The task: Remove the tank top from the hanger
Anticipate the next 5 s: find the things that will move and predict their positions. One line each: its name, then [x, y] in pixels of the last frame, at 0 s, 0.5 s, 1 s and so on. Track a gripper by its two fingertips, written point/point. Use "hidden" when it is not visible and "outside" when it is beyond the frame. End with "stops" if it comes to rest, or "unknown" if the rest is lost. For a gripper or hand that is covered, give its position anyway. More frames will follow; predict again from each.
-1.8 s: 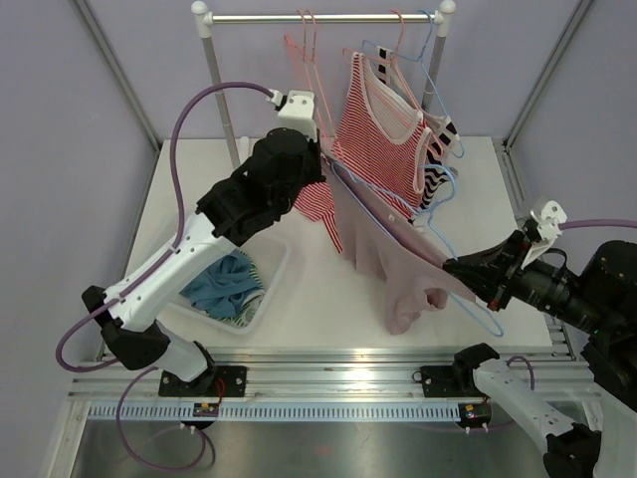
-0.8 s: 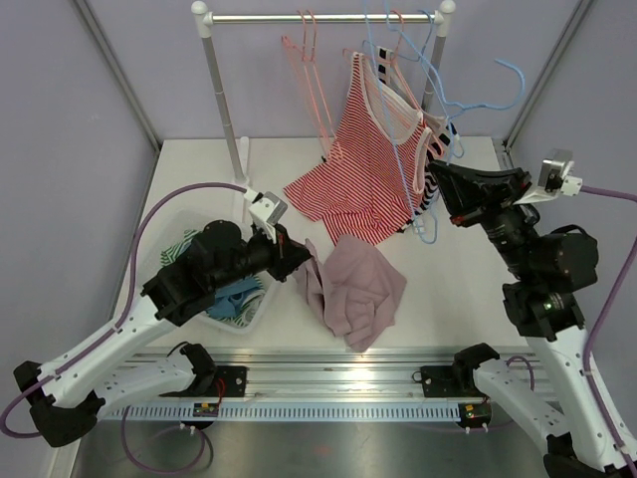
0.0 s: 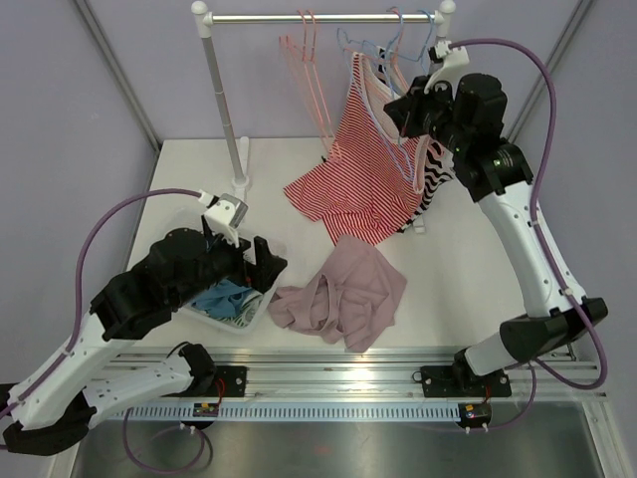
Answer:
mauve tank top: [344, 295] [344, 295] [344, 295] [346, 295] [352, 295] [359, 296] [333, 278] [259, 245] [216, 269] [230, 278] [230, 276]
blue hanger: [383, 92] [346, 76] [334, 79] [324, 82] stops
robot's left gripper: [252, 244]/[286, 261] [233, 256]/[268, 274] [236, 258]/[271, 275] [253, 251]/[288, 266] [313, 276]/[343, 294] [346, 303]/[356, 310] [338, 285]/[339, 285] [247, 225]/[248, 225] [210, 248]/[211, 247] [247, 274]/[251, 272] [208, 246]/[240, 231]
robot's right gripper: [388, 107]/[388, 107] [349, 87]/[349, 87] [331, 94]/[331, 94] [335, 107]/[361, 96] [393, 177]/[430, 158] [400, 239]/[428, 215] [408, 245]/[437, 218] [410, 245]/[439, 218] [400, 230]/[430, 206] [385, 207]/[417, 192] [399, 147]/[441, 140]

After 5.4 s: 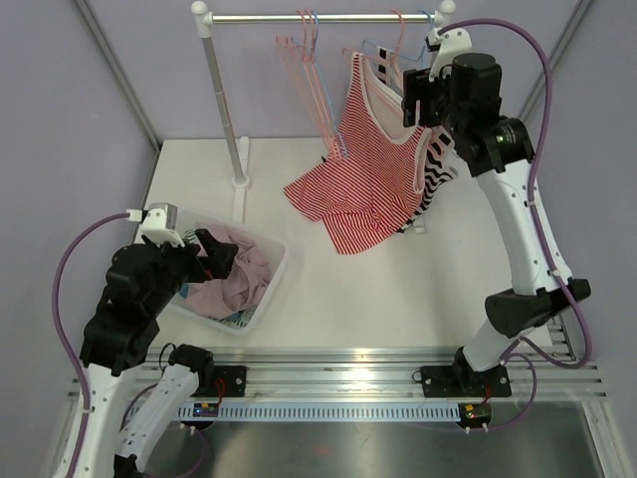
red and white striped tank top: [366, 166] [365, 166] [362, 161] [368, 165] [394, 200] [408, 244] [403, 262] [385, 259] [366, 274] [357, 296] [350, 296]
pink hanger: [396, 96] [393, 96] [391, 88] [398, 92] [428, 142] [443, 199] [435, 219] [420, 220] [402, 195] [418, 143] [426, 123]
robot's left gripper: [201, 246]/[236, 245] [203, 256]/[237, 260] [206, 255]/[240, 259] [208, 253]/[242, 256] [228, 186]/[265, 196] [326, 150]/[362, 177] [357, 160]/[367, 168] [317, 162]/[317, 162] [298, 176]/[298, 176] [325, 245]/[325, 245] [300, 237]/[328, 252]
robot's right gripper: [405, 104]/[437, 97] [396, 98]/[405, 95] [389, 100]/[389, 100] [400, 87]/[400, 87] [435, 150]/[435, 150] [446, 220]/[446, 220] [436, 234]/[436, 234] [429, 246]/[429, 246] [421, 237]/[421, 237] [421, 184]/[421, 184] [425, 158]/[425, 158]

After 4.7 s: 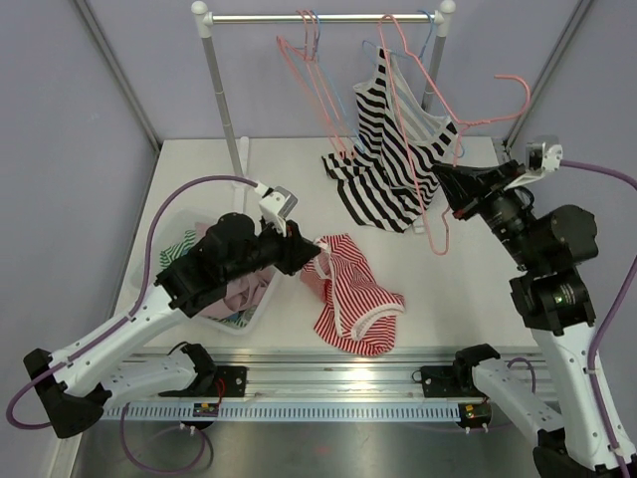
red and white striped tank top: [353, 297] [346, 296] [346, 296] [346, 296] [346, 296] [346, 296] [346, 296] [347, 296] [355, 302] [333, 267] [244, 237]
pink hanger: [439, 122] [413, 124] [382, 82] [353, 83] [335, 84] [333, 85] [333, 86] [331, 87] stops
robot's left gripper: [316, 246]/[320, 249] [284, 228]/[318, 245] [240, 245]/[275, 262] [239, 250]/[274, 268] [241, 250]/[276, 268] [252, 247]/[287, 263] [305, 259]/[337, 277] [337, 275]/[365, 294] [359, 296]/[359, 297] [332, 252]/[333, 252] [229, 213]/[229, 213]
robot's right gripper: [436, 164]/[436, 164] [419, 141]/[419, 141] [387, 96]/[387, 96] [357, 89]/[357, 89] [333, 97]/[333, 97] [337, 108]/[356, 100] [401, 131]/[445, 118] [405, 219]/[440, 200] [411, 248]/[442, 224] [415, 251]/[446, 227] [413, 246]/[444, 221]

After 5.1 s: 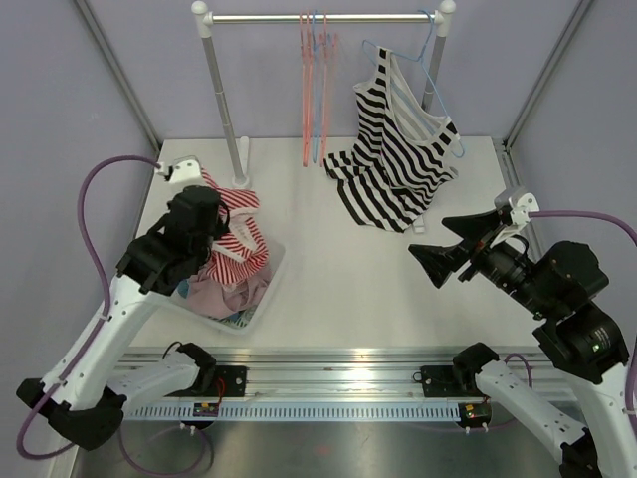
red and white striped tank top: [229, 232] [212, 269] [219, 268] [216, 268] stops
black and white striped tank top: [394, 155] [394, 155] [394, 155] [394, 155] [393, 155] [389, 155] [389, 151] [401, 185] [403, 231] [399, 256] [390, 254]
blue hanger: [417, 90] [417, 90] [417, 90] [417, 90] [416, 90] [408, 90] [415, 75] [424, 116] [431, 172] [429, 206] [415, 218]
robot's left gripper: [212, 215]/[213, 214] [202, 272]/[202, 271] [183, 273]/[206, 246] [185, 236]/[218, 220] [239, 250]/[268, 254] [239, 249]/[268, 255] [235, 247]/[266, 253] [235, 186]/[272, 197] [321, 153]/[361, 176] [363, 154]/[389, 170] [355, 154]/[355, 154]
robot's right gripper: [411, 244]/[442, 219] [389, 233]/[417, 211] [400, 202]/[437, 195] [428, 128]/[471, 126] [430, 102]/[450, 97] [418, 107]/[418, 107] [421, 85]/[421, 85] [431, 129]/[431, 129] [445, 205]/[445, 205] [436, 235]/[436, 235] [433, 236]/[433, 236]

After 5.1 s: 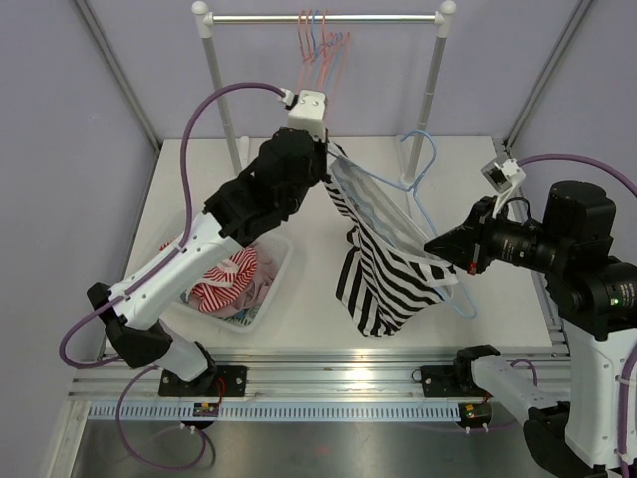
black and white striped tank top: [387, 251] [376, 249] [370, 277] [364, 295] [358, 301] stops
blue hanger: [409, 219] [408, 211] [423, 145] [423, 107] [409, 100] [375, 72] [354, 79] [334, 86] stops
robot's left gripper: [321, 145]/[321, 145] [312, 148]/[312, 148] [354, 246]/[354, 246] [325, 252]/[338, 261] [271, 232]/[308, 247] [211, 239]/[251, 250] [206, 238]/[247, 247] [209, 236]/[249, 245] [228, 236]/[266, 246] [300, 258]/[333, 277] [339, 297]/[364, 320]
robot's right gripper: [427, 244]/[427, 244] [436, 245]/[436, 245] [415, 182]/[415, 182] [445, 146]/[445, 146] [413, 131]/[413, 131] [375, 95]/[375, 95] [355, 97]/[355, 97] [335, 105]/[335, 105] [335, 117]/[359, 116] [393, 159]/[434, 155] [402, 241]/[434, 226]

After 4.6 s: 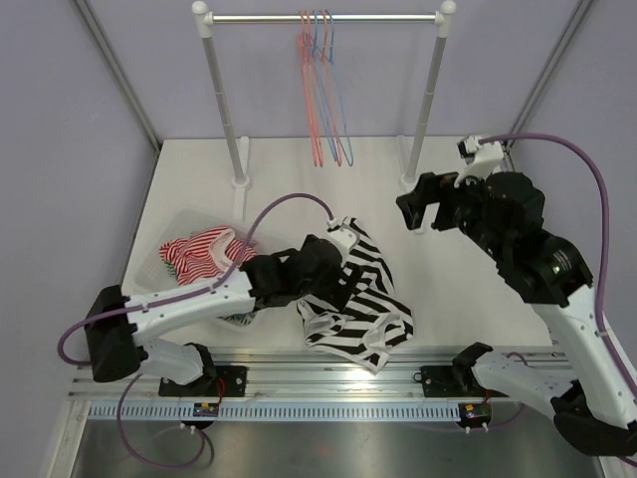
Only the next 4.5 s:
black and white striped tank top: [357, 301] [359, 301] [354, 295] [285, 260] [234, 253] [208, 261] [203, 258] stops
robot's left gripper: [320, 271]/[350, 291] [345, 306]/[368, 327] [351, 297]/[351, 297] [286, 242]/[286, 242] [199, 241]/[199, 241] [204, 268]/[205, 268] [191, 271]/[209, 255] [166, 242]/[200, 223] [148, 253]/[192, 249] [135, 272]/[181, 268]
robot's right gripper: [400, 199]/[439, 191] [406, 248]/[437, 231] [412, 255]/[443, 237] [412, 255]/[444, 236] [405, 248]/[436, 230] [392, 245]/[420, 225] [389, 250]/[416, 231] [403, 236]/[437, 227] [434, 234]/[475, 232] [465, 242]/[511, 242]

